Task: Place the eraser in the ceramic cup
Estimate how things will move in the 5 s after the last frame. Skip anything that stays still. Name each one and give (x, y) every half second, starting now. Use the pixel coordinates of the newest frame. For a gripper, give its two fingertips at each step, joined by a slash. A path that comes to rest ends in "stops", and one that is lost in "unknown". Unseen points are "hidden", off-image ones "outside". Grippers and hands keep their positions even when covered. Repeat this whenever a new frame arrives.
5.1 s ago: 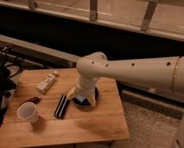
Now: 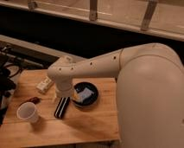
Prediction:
robot's right gripper: (56, 106)/(78, 103) (55, 108)/(76, 105) (53, 109)/(75, 106) (52, 110)/(73, 107) (51, 110)/(72, 107) (50, 110)/(71, 107) (50, 110)/(70, 108) (51, 110)/(71, 108) (54, 110)/(69, 109) (60, 110)/(64, 110) (59, 107)/(63, 107)

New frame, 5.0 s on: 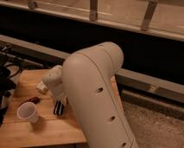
black striped eraser: (59, 106) (55, 106) (52, 105) (48, 104) (44, 103) (40, 103) (37, 102) (33, 101) (29, 100) (26, 100) (22, 99)
robot's right gripper: (59, 107)/(63, 107) (58, 105)/(61, 105) (54, 100)/(59, 99) (45, 92)/(50, 92) (35, 93)/(39, 92) (29, 96)/(34, 95) (26, 98)/(31, 96) (23, 98)/(28, 97) (21, 99)/(27, 97) (20, 99)/(25, 97) (19, 100)/(24, 98)

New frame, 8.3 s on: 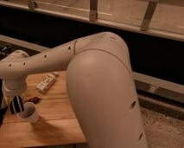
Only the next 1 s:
black striped eraser: (17, 104) (16, 105) (22, 106)
robot's right gripper: (14, 105)/(19, 103) (13, 105)/(18, 103) (18, 107)/(24, 105)

